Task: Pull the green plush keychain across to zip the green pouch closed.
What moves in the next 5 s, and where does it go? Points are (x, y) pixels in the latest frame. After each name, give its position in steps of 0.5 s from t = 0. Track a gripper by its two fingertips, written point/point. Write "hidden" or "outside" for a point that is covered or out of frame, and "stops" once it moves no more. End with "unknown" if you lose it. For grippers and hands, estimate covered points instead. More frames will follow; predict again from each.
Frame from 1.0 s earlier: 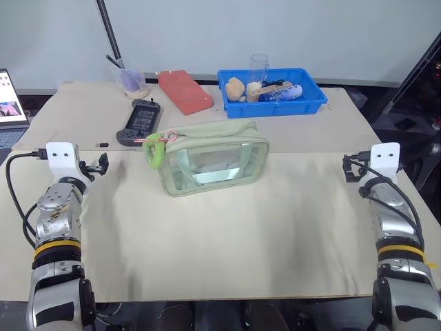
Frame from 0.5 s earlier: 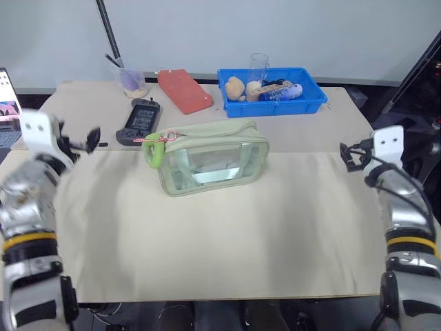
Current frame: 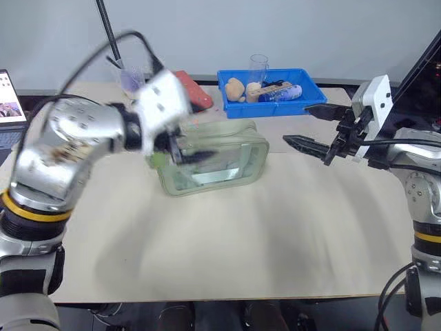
green zippered pouch: (212, 157) (218, 157) (224, 165) (222, 184) (220, 185) (220, 183) stops
green plush keychain: (154, 149) hidden hidden (154, 167) (154, 168) (156, 169) (157, 167) (163, 165) (175, 157) (187, 148) (198, 153)
left gripper: (216, 152)/(204, 110) (212, 160)/(205, 137) (216, 160)/(215, 148) (212, 178)/(216, 154) (230, 205)/(237, 156) (187, 146)/(177, 108) (162, 161)/(146, 139) (161, 166)/(150, 151) (176, 153)/(170, 144) (191, 141)/(189, 134) (164, 153)/(148, 128)
right gripper: (283, 137)/(304, 108) (267, 135)/(289, 102) (271, 148)/(288, 114) (275, 177)/(286, 142) (272, 192)/(278, 170) (273, 185)/(276, 179) (272, 182)/(276, 177) stops

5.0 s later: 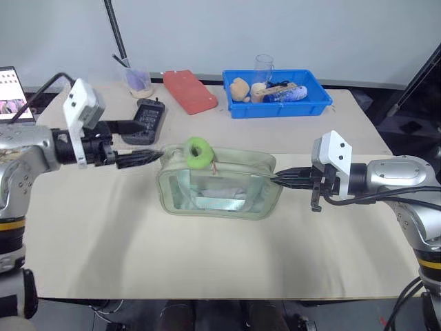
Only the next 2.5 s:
green plush keychain: (198, 153) (198, 152) (199, 152) (200, 152) (227, 132) (295, 153)
left gripper: (164, 153)/(148, 128) (177, 178)/(170, 165) (177, 176)/(170, 167) (178, 174)/(170, 168) (181, 172)/(172, 166) (176, 171)/(169, 164)
right gripper: (270, 179)/(274, 174) (271, 177)/(275, 171) (229, 178)/(232, 160) (187, 179)/(189, 149) (217, 138)/(221, 127) (289, 153)/(292, 147)

